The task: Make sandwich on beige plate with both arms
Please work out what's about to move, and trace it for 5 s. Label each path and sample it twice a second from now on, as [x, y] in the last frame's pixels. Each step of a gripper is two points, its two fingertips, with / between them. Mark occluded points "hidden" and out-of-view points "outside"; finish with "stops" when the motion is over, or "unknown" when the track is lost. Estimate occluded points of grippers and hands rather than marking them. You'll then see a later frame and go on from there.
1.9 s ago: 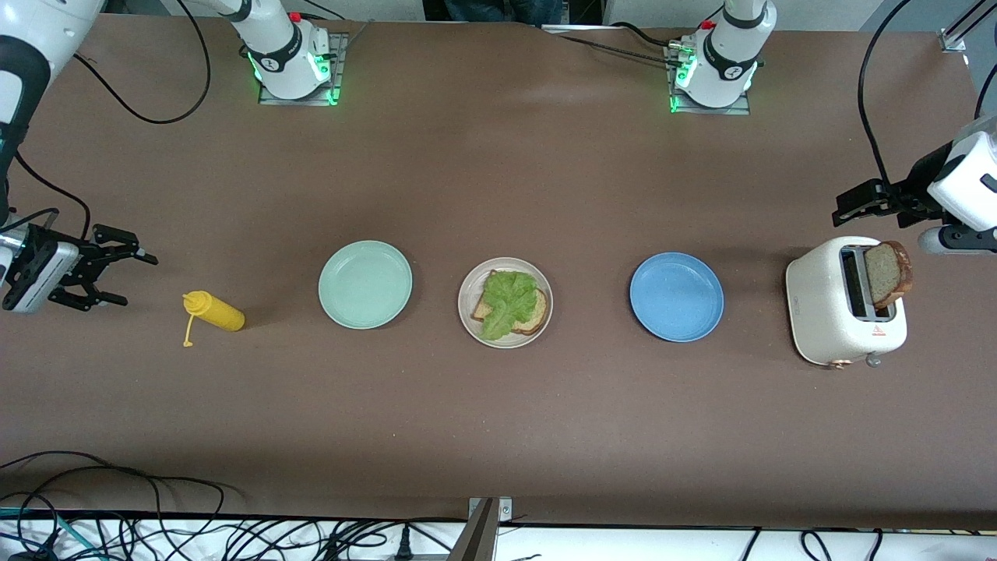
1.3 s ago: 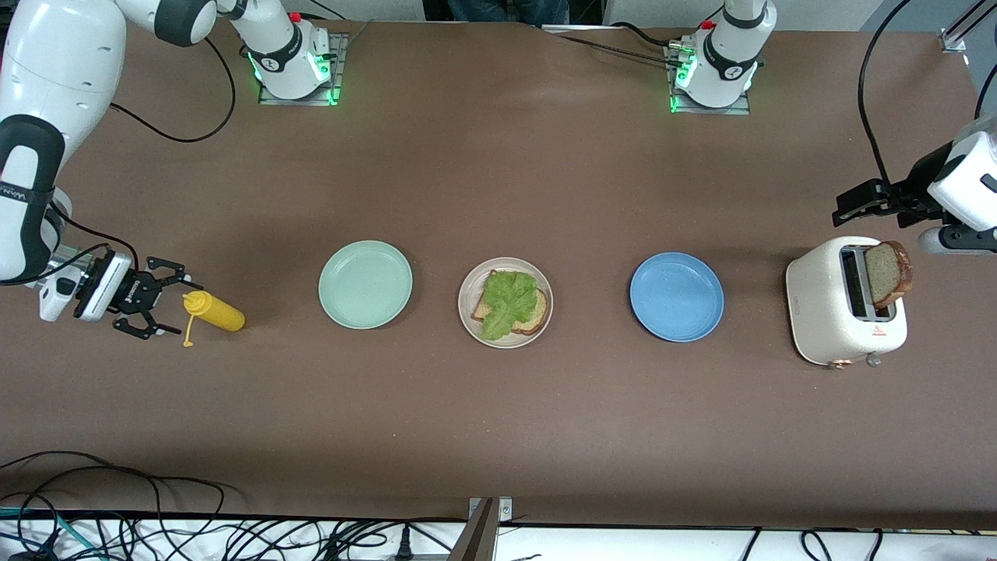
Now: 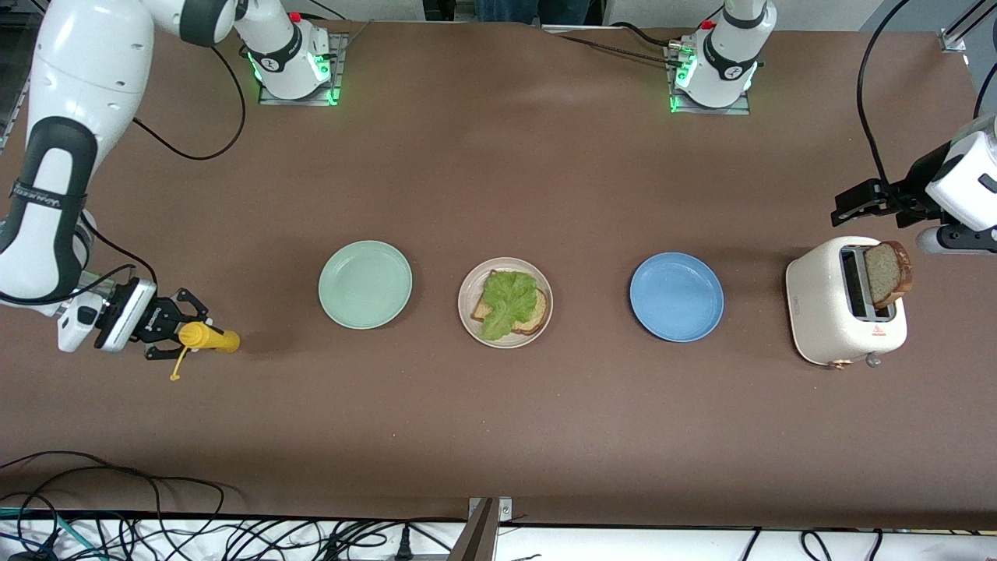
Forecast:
yellow mustard bottle: [209, 338] [234, 358] [294, 354] [320, 328] [382, 316] [426, 302] [428, 302] [382, 308] [334, 315] [270, 324] [225, 316]
robot's right gripper: [216, 345]/[223, 332] [242, 362]/[245, 357] [292, 355]/[295, 350] [335, 336]/[338, 332] [389, 323]/[391, 320] [430, 309]/[431, 306] [432, 310]/[432, 308] [416, 319]/[417, 315] [337, 322]/[339, 318] [256, 327]/[260, 323] [227, 319]/[231, 314]

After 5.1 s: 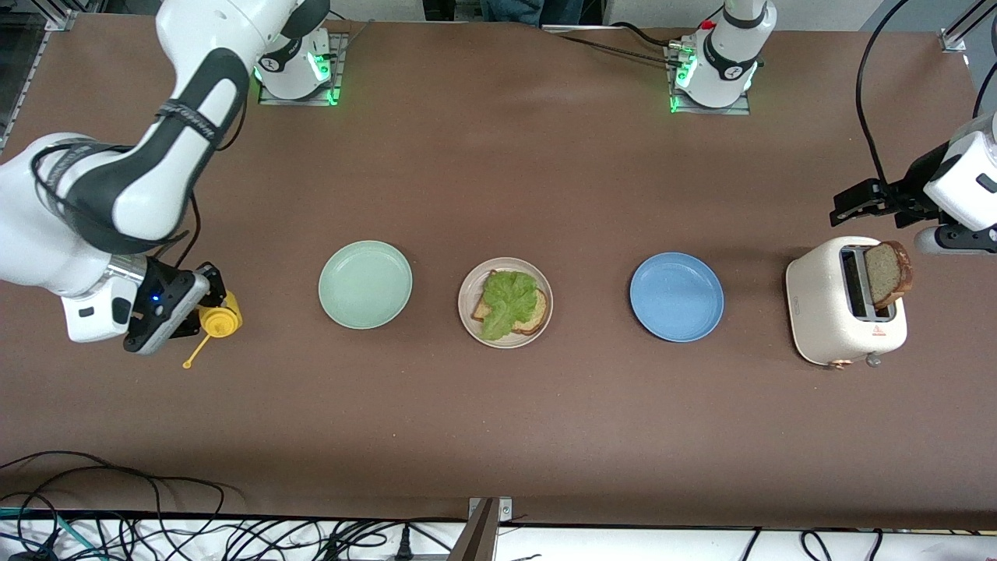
yellow mustard bottle: [220, 315] [223, 300] [224, 292] [228, 296] [226, 294] [217, 293] stops
toasted bread slice: [886, 274] [886, 274] [886, 274] [886, 274] [886, 274] [886, 274] [886, 274] [887, 273] [888, 269] [877, 237] [814, 233]
robot's left gripper: [834, 219]/[894, 221] [834, 219]/[894, 221] [834, 219]/[894, 221] [833, 219]/[893, 221] [863, 244]/[925, 242] [909, 281]/[968, 284] [881, 277]/[928, 279] [886, 274]/[902, 274] [888, 264]/[894, 264] [892, 226]/[898, 226] [827, 223]/[834, 224]
robot's right gripper: [228, 317]/[231, 312] [230, 304]/[233, 299] [233, 295]/[235, 291] [237, 300]/[239, 295] [236, 296]/[237, 292] [221, 297]/[222, 292] [225, 301]/[226, 297] [217, 314]/[226, 282] [180, 312]/[193, 271] [99, 316]/[117, 272] [75, 292]/[109, 259]

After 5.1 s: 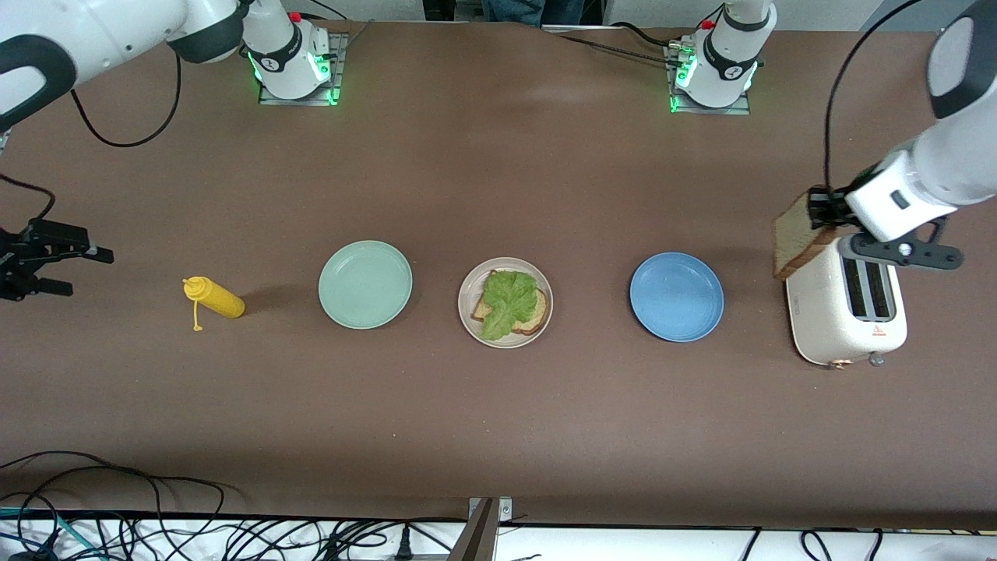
toasted bread slice: [804, 234] [719, 238] [623, 266] [549, 291] [510, 301] stops
robot's left gripper: [814, 222]/[820, 223] [732, 230]/[737, 231] [630, 265]/[634, 266] [555, 282]/[558, 282] [522, 302]/[524, 303] [515, 291]/[517, 292] [520, 289]/[531, 296] [562, 298]/[581, 313] [611, 297]/[635, 318] [667, 268]/[707, 291] [749, 246]/[804, 265]
robot's right gripper: [76, 287]/[114, 257] [87, 254]/[143, 237] [85, 255]/[143, 240] [95, 264]/[151, 253] [86, 261]/[144, 248] [57, 255]/[117, 243] [55, 244]/[116, 234] [60, 236]/[121, 230] [62, 239]/[121, 240] [54, 240]/[114, 242] [62, 245]/[121, 246]

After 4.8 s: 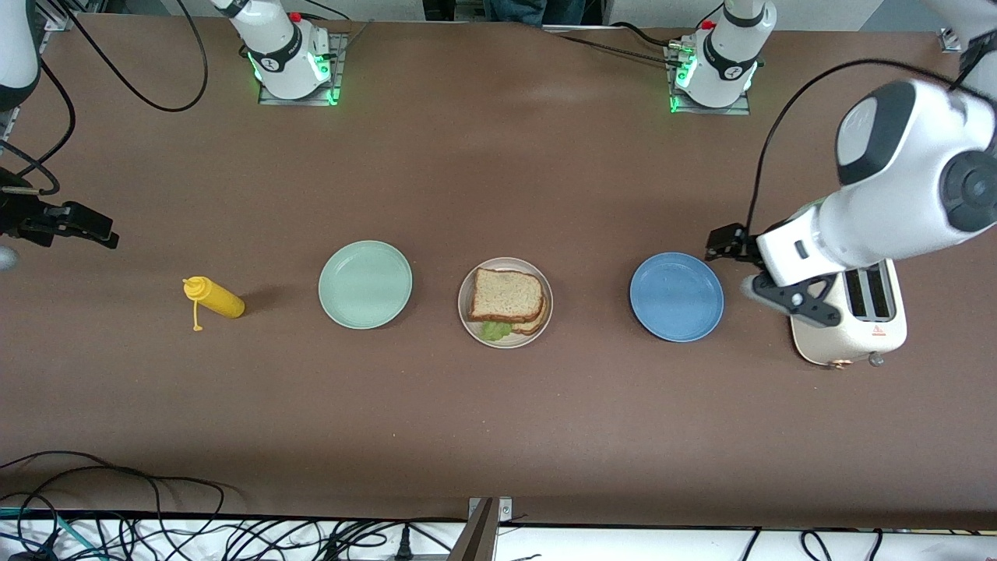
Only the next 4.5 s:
robot's left gripper: [714, 254]/[763, 276] [779, 212]/[840, 227] [783, 208]/[846, 215] [784, 209]/[847, 214] [791, 209]/[854, 213] [800, 210]/[862, 213] [799, 210]/[862, 213] stops
robot's right gripper: [54, 241]/[113, 243] [66, 246]/[124, 247] [67, 246]/[126, 248] [68, 247]/[126, 248] [69, 247]/[127, 248] [72, 248]/[129, 249] [72, 249]/[130, 250] [72, 250]/[129, 252] [113, 264]/[167, 266] [170, 267]/[223, 274]

